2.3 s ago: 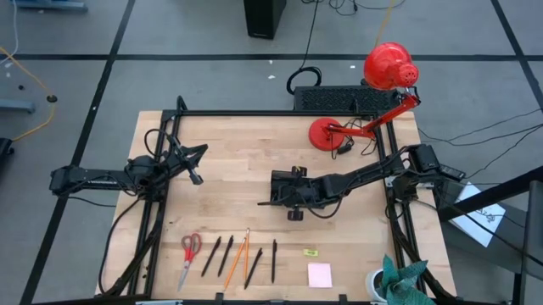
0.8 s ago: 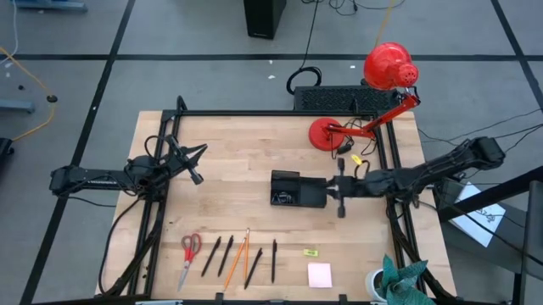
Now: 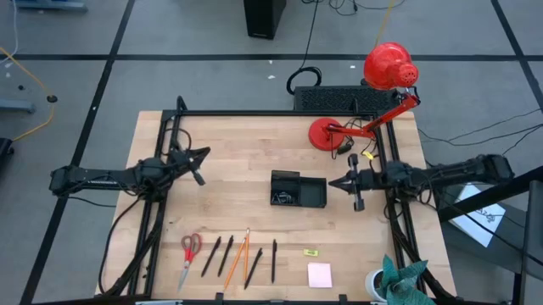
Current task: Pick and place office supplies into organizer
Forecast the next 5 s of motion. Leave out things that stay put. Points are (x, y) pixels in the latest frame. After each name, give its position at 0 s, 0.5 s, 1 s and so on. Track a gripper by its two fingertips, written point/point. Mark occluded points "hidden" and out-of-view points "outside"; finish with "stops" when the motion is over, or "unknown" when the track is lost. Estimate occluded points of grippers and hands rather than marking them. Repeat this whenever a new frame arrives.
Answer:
robot's left gripper: (210, 148)/(211, 149) (219, 167)/(219, 168) (251, 188)/(251, 190) (300, 214)/(300, 216) (306, 232)/(305, 240) (314, 246)/(311, 260) (318, 246)/(315, 259) (315, 243)/(312, 260) (309, 233)/(308, 249) (310, 239)/(306, 252) (310, 247)/(307, 256)

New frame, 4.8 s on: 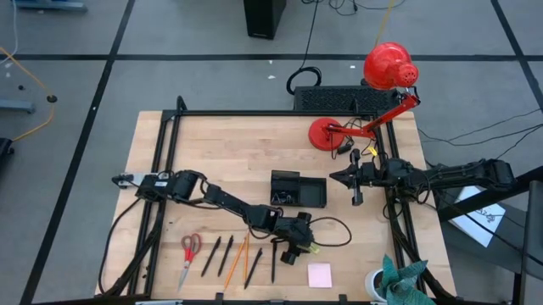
green eraser: (312, 248) (314, 248) (316, 248) (311, 224) (298, 199) hidden hidden hidden hidden (286, 200) (286, 200)
robot's left gripper: (311, 244)/(306, 256) (312, 248)/(310, 253) (316, 246)/(314, 251) (310, 219)/(309, 224) (296, 194)/(296, 199) (286, 187)/(287, 192) (283, 191)/(284, 196) (284, 192)/(285, 196) (286, 191)/(287, 200) (287, 199)/(286, 211) (233, 217)/(233, 224)

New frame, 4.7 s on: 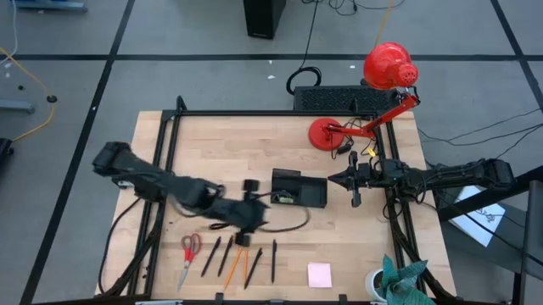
robot's left gripper: (269, 207)/(267, 220) (230, 225)/(230, 227) (244, 226)/(244, 227) (239, 235)/(239, 235) (237, 254)/(237, 254) (243, 242)/(247, 247) (243, 241)/(248, 249) (241, 242)/(247, 250) (239, 242)/(245, 250) (238, 240)/(244, 249) (238, 236)/(244, 244)

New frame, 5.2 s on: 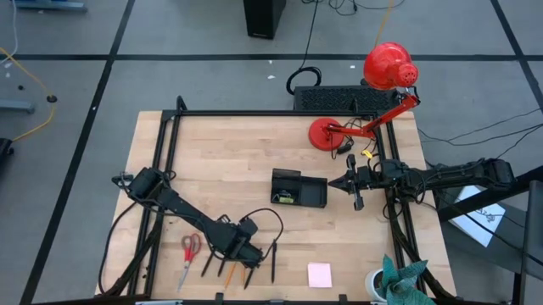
orange pencil: (245, 257) (240, 259) (232, 263) (232, 263) (232, 257) (235, 248) (246, 247) (256, 248) (257, 251) (256, 250) (254, 246)
orange pencil: (234, 264) (234, 261) (234, 256) (234, 256) (228, 253) (220, 248) stops
black pen: (211, 256) (211, 256) (211, 256) (211, 256) (208, 251) (204, 243) stops
black pen: (226, 256) (225, 256) (224, 256) (224, 256) (221, 251) (217, 245) stops
robot's left gripper: (238, 235)/(245, 243) (240, 239)/(246, 247) (242, 240)/(247, 249) (247, 235)/(252, 244) (251, 234)/(253, 238) (254, 237)/(255, 238) (266, 233)/(266, 233) (275, 224)/(275, 224) (271, 246)/(271, 247) (269, 233)/(272, 242) (261, 230)/(264, 239)

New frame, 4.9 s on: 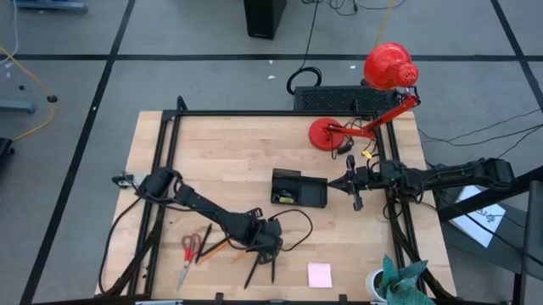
orange pencil: (254, 246) hidden hidden hidden hidden (270, 245) (269, 245) (268, 245) stops
robot's left gripper: (264, 232)/(267, 241) (261, 230)/(263, 236) (262, 232)/(262, 233) (275, 222)/(275, 222) (296, 209)/(296, 209) (289, 219)/(289, 219) (273, 245)/(274, 252) (270, 248)/(270, 254) (270, 247)/(271, 250) (265, 237)/(264, 241) (267, 233)/(264, 234)

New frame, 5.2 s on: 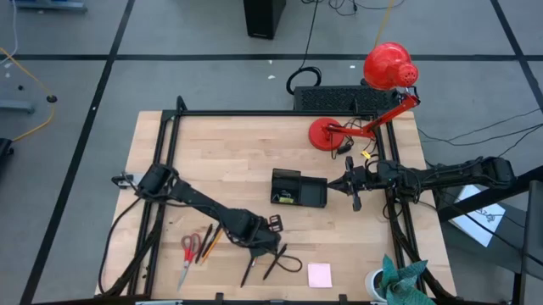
orange pencil: (265, 241) (264, 241) (262, 242) (262, 242) (264, 242) (274, 242) (273, 238) hidden hidden (249, 246) (246, 247)
black pen: (275, 262) (275, 262) (275, 262) (275, 262) (275, 262) (278, 261) (289, 256) (299, 241) stops
robot's left gripper: (265, 228)/(262, 229) (270, 228)/(259, 227) (272, 238)/(261, 233) (270, 236)/(263, 233) (269, 235)/(264, 234) (269, 234)/(268, 234) (264, 233)/(264, 233) (262, 236)/(262, 236) (253, 242)/(253, 242) (242, 247)/(243, 247) (230, 263)/(230, 263)

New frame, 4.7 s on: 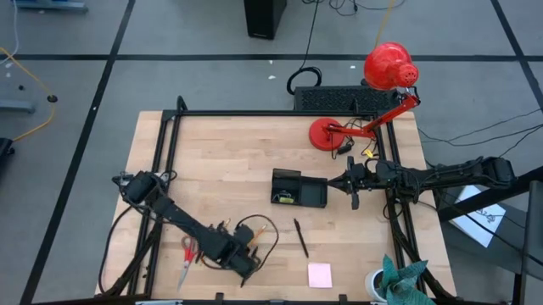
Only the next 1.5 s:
orange pencil: (249, 246) (245, 249) (241, 252) (238, 253)
robot's left gripper: (236, 254)/(237, 254) (232, 260)/(234, 262) (238, 246)/(243, 251) (249, 228)/(255, 237)

